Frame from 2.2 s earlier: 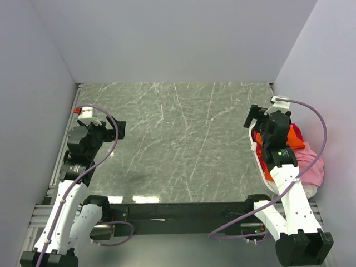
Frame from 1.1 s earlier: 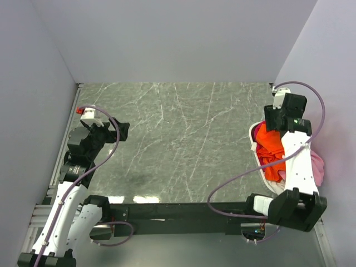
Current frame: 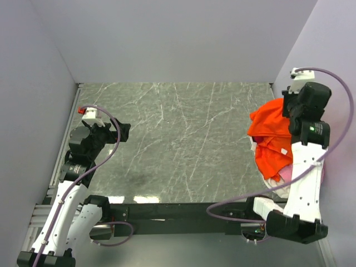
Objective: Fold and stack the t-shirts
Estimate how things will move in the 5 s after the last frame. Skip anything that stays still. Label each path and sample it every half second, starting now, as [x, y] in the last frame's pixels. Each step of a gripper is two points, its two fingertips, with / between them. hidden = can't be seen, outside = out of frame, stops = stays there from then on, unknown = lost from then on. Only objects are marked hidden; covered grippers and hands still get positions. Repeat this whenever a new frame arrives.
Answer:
orange t-shirt: [276, 136] [254, 112] [198, 114] [174, 146] [174, 146] [174, 146] [175, 146] [176, 143] [175, 136] [178, 140] [181, 145]
robot's left gripper: [111, 124]/[129, 124] [111, 124]/[129, 124] [111, 122]/[130, 125] [124, 124]/[141, 131] [147, 135]/[160, 141] [159, 128]/[171, 130] [167, 132]/[169, 132] [161, 126]/[161, 126] [136, 128]/[136, 128] [135, 164]/[145, 159] [142, 149]/[153, 145]
robot's right gripper: [290, 103]/[290, 103] [263, 70]/[263, 70] [188, 100]/[190, 97] [192, 134]/[199, 121] [197, 137]/[204, 132] [191, 137]/[197, 135] [194, 142]/[194, 141] [196, 132]/[196, 132] [205, 109]/[205, 109] [211, 112]/[216, 110] [213, 130]/[218, 126]

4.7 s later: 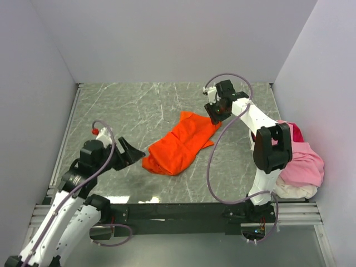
orange t-shirt: [181, 145] [181, 145] [181, 145] [181, 145] [181, 145] [181, 145] [181, 145] [181, 145] [181, 145] [178, 131] [173, 103]
robot's left gripper: [133, 159]/[145, 153] [145, 147]/[155, 144] [145, 136]/[156, 134] [142, 138]/[153, 139] [146, 141]/[156, 143] [146, 141]/[157, 144] [147, 143]/[157, 145] [148, 146]/[158, 148] [149, 149]/[158, 151] [154, 152]/[154, 152] [152, 112]/[152, 112]
robot's right gripper: [213, 123]/[219, 120] [206, 133]/[210, 129] [203, 138]/[206, 134] [204, 141]/[206, 136] [203, 140]/[206, 135] [203, 141]/[206, 136] [203, 141]/[206, 136] [200, 130]/[202, 125] [192, 122]/[195, 118] [189, 125]/[189, 125] [186, 72]/[186, 72]

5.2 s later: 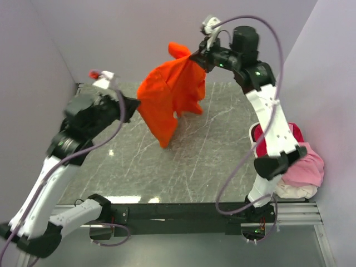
orange t-shirt: [171, 93] [175, 137] [176, 152] [176, 152] [176, 152] [184, 145] [197, 132] [193, 132] [166, 146] [164, 147] [163, 147]
robot's left gripper: [141, 101]/[141, 101] [156, 157]/[157, 157] [156, 168]/[167, 168] [159, 182]/[173, 186] [165, 192]/[171, 195] [169, 188]/[169, 188] [196, 133]/[196, 133] [162, 117]/[162, 117] [130, 104]/[144, 99] [131, 117]/[147, 117] [118, 133]/[137, 134]
robot's right gripper: [189, 58]/[189, 58] [203, 131]/[203, 131] [215, 153]/[218, 145] [207, 156]/[209, 150] [208, 159]/[210, 155] [211, 152]/[211, 152] [250, 73]/[250, 73] [237, 46]/[237, 46] [197, 88]/[206, 85] [200, 127]/[204, 120] [201, 155]/[206, 150]

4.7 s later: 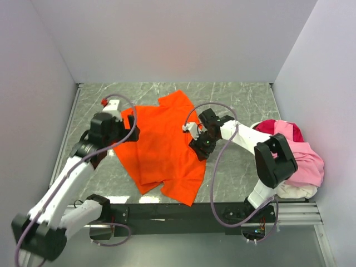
orange t-shirt: [163, 147] [163, 147] [180, 139] [184, 137] [184, 137] [181, 136] [174, 133] [170, 132] [171, 130] [174, 128] [178, 123]
robot's left gripper: [120, 130]/[139, 130] [118, 135]/[137, 135] [127, 134]/[144, 137] [155, 162]/[168, 166] [151, 164]/[164, 162] [139, 157]/[148, 150] [118, 137]/[125, 128] [106, 119]/[120, 110] [107, 132]/[124, 128] [105, 127]/[123, 124] [126, 129]/[142, 133]
robot's right gripper: [200, 159]/[204, 153] [202, 154]/[205, 151] [231, 124]/[234, 122] [225, 129]/[231, 126] [219, 129]/[223, 124] [218, 129]/[222, 124] [218, 130]/[222, 125] [216, 130]/[221, 126] [216, 122]/[221, 122] [219, 114]/[219, 114] [226, 102]/[231, 101]

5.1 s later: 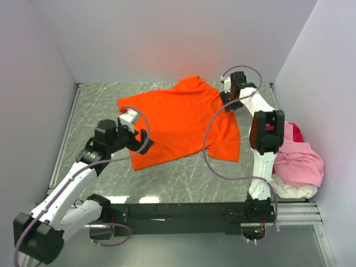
orange t-shirt: [179, 122] [179, 122] [179, 122] [179, 122] [179, 122] [181, 134] [188, 147] [188, 147] [188, 147] [190, 150] [190, 150]
robot's left gripper: [138, 133]/[153, 141] [149, 153]/[157, 169] [143, 159]/[148, 174] [146, 161]/[149, 173] [144, 162]/[145, 164] [151, 178]/[151, 178] [152, 171]/[155, 191] [126, 129]/[145, 134] [121, 128]/[140, 131] [123, 129]/[141, 133] [124, 130]/[142, 133]
robot's right gripper: [226, 111]/[233, 109] [225, 156]/[225, 146] [226, 159]/[226, 149] [224, 166]/[224, 156] [223, 159]/[223, 158] [230, 175]/[230, 175] [229, 172]/[228, 167] [221, 107]/[225, 106] [223, 107]/[226, 106] [227, 118]/[227, 118] [232, 112]/[236, 112]

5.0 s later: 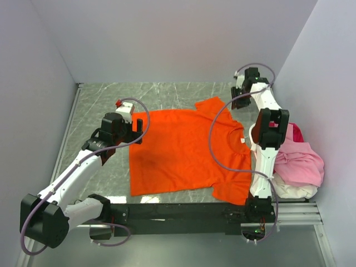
robot's left gripper: [124, 130]/[142, 133] [124, 130]/[142, 134] [124, 131]/[142, 135] [124, 131]/[142, 135] [124, 131]/[143, 134] [124, 131]/[142, 134] [124, 131]/[142, 134] [124, 131]/[142, 134] [124, 130]/[141, 132] [125, 124]/[135, 120] [130, 116]/[136, 115]
robot's right gripper: [231, 109]/[236, 109] [220, 100]/[226, 102] [220, 104]/[222, 104] [222, 119]/[222, 119] [225, 116]/[228, 116] [224, 110]/[228, 111] [222, 115]/[226, 115] [225, 105]/[225, 105] [227, 101]/[227, 101] stops

